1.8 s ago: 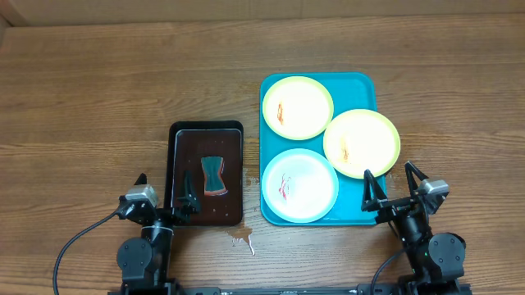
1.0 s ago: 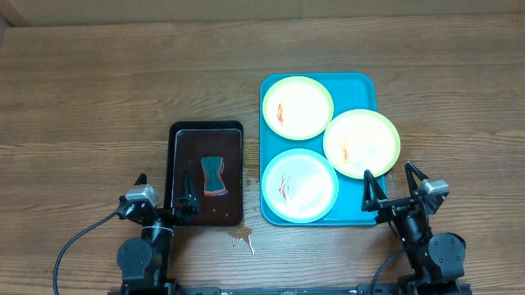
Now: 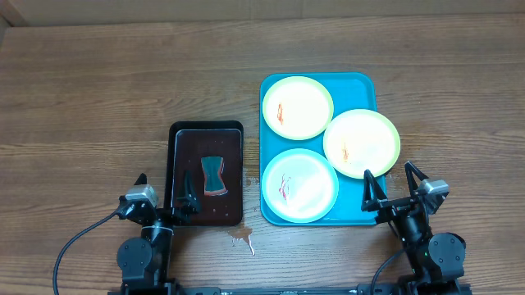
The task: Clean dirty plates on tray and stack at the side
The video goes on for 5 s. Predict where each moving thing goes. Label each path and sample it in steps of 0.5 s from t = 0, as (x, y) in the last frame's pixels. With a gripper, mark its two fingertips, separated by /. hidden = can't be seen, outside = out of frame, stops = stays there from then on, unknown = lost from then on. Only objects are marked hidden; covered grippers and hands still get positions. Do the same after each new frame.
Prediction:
robot's left gripper: (146, 176)/(185, 171) (146, 176)/(185, 171) (148, 169)/(184, 166) (133, 149)/(179, 148) (151, 126)/(194, 119) (158, 139)/(200, 130) (163, 149)/(203, 137) (177, 152)/(219, 143) (189, 170)/(223, 159) (207, 176)/(222, 172) (214, 177)/(214, 177)
robot's right gripper: (367, 171)/(405, 165) (367, 171)/(405, 165) (355, 179)/(390, 165) (359, 178)/(396, 157) (355, 134)/(396, 122) (341, 153)/(366, 158) (330, 179)/(347, 184) (336, 183)/(337, 183) stops

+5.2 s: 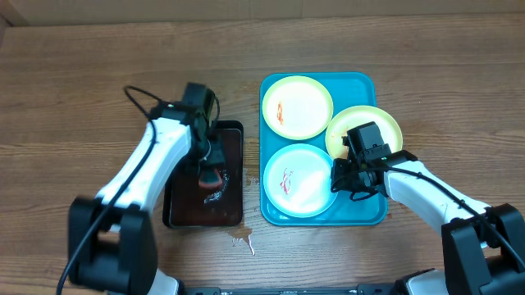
green and orange sponge: (211, 170) (212, 163) (273, 146) (293, 175) (278, 171) (282, 183) (286, 191) (291, 196) (281, 188) (285, 176) (300, 183)
robot's left gripper: (209, 167)/(209, 167) (211, 157)/(211, 157) (277, 140)/(278, 140) (294, 169)/(295, 169) (276, 165)/(276, 165) (304, 179)/(304, 179) (273, 186)/(273, 186) (307, 191)/(307, 191) (271, 187)/(271, 187) (288, 169)/(289, 169) (311, 185)/(311, 185)

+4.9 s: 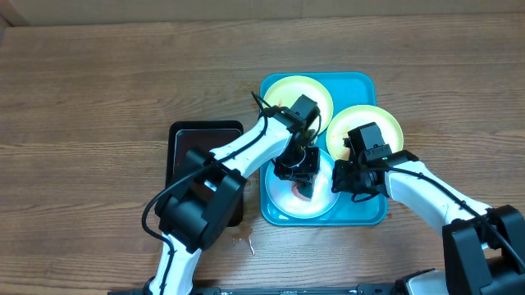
green and orange sponge: (305, 183) (280, 185) (255, 184) (230, 183) (205, 182) (206, 183) (206, 183) hidden hidden hidden (206, 183)
light blue plate: (303, 182) (303, 181) (303, 176) (303, 171) (303, 166) (231, 136) (209, 148) (217, 138) (221, 135) (222, 133) (230, 134)
robot's left gripper: (311, 182)/(311, 182) (278, 182)/(278, 182) (262, 154)/(262, 154) (203, 169)/(204, 169) (177, 158)/(214, 146) (133, 143)/(177, 119) (133, 152)/(177, 127) stops
robot's right gripper: (338, 182)/(339, 182) (338, 182)/(340, 182) (338, 182)/(339, 182) (338, 182)/(339, 182) (342, 170)/(342, 170) (276, 125)/(277, 125) (248, 140)/(248, 140) (256, 134)/(256, 134) stops

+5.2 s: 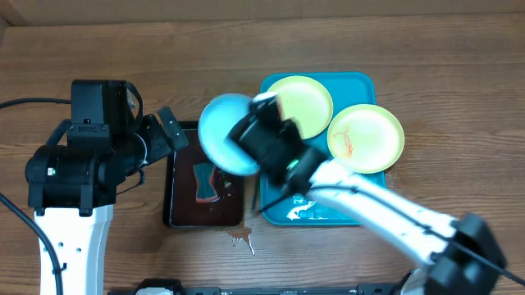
green and orange sponge: (206, 183) (206, 183) (206, 183) (206, 183) (206, 183) (206, 183) (206, 183) (206, 183) (206, 183) (206, 180) (204, 170)
light blue plate: (235, 134) (462, 125) (433, 152) stops
yellow plate: (366, 138) (366, 138) (364, 138) (364, 138) (365, 138) (344, 151) (311, 175) stops
robot's left gripper: (133, 151)/(177, 127) (134, 151)/(178, 127) (134, 151)/(178, 127) (134, 151)/(178, 127) (134, 151)/(178, 127) (134, 151)/(178, 127) (154, 154)/(195, 134) (193, 169)/(219, 162) (199, 186)/(210, 183) (205, 185)/(205, 184) (203, 161)/(203, 161)
robot's right gripper: (278, 127)/(278, 127) (485, 156)/(485, 156) (437, 167)/(451, 183) (391, 133)/(413, 142) (395, 148)/(396, 148) (396, 155)/(396, 155) (346, 181)/(350, 181) (348, 166)/(362, 168) (350, 170)/(364, 173) (352, 171)/(366, 173) (354, 170)/(372, 173)

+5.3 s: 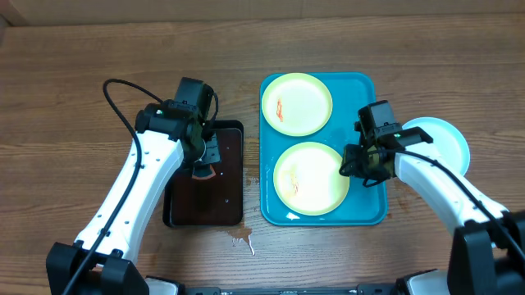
green and orange sponge: (203, 164) (206, 164) (208, 164) (236, 163) (282, 160) (279, 167) (294, 166) (294, 168) (277, 163) (295, 158) (317, 183)
yellow plate: (311, 179) (307, 176) (303, 173) stops
robot's left gripper: (201, 161)/(201, 161) (205, 160)/(205, 160) (207, 161)/(208, 161) (221, 155)/(222, 155) (289, 153)/(289, 153) (274, 169)/(274, 169) (294, 163)/(295, 163) (296, 188)/(297, 188) (275, 160)/(275, 160) (300, 158)/(300, 158) (318, 186)/(318, 185)
robot's right gripper: (344, 168)/(361, 170) (345, 171)/(348, 171) (335, 176)/(346, 178) (339, 176)/(339, 176) stops

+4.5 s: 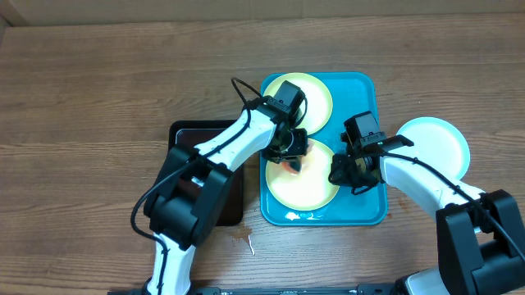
green and orange sponge: (295, 158) (317, 183) (285, 170) (272, 156) (214, 145) (212, 167) (209, 179) stops
yellow plate: (303, 174) (303, 175) (301, 175) (300, 175) (300, 175) (304, 178) (303, 165) (232, 142) (216, 140) stops
robot's left gripper: (300, 158)/(300, 158) (318, 186)/(318, 185) (282, 167)/(282, 167) (269, 154)/(269, 154) (207, 140)/(208, 140) (201, 177)/(212, 174) (165, 150)/(205, 134) (113, 147)/(157, 119) stops
robot's right gripper: (339, 179)/(339, 179) (339, 179)/(339, 179) (338, 179)/(338, 179) (338, 178)/(338, 178) (338, 178)/(338, 178) (338, 179)/(339, 179) (347, 165)/(347, 165) (273, 123)/(273, 123) (256, 133)/(256, 133) (250, 140)/(250, 140) (252, 138)/(252, 138)

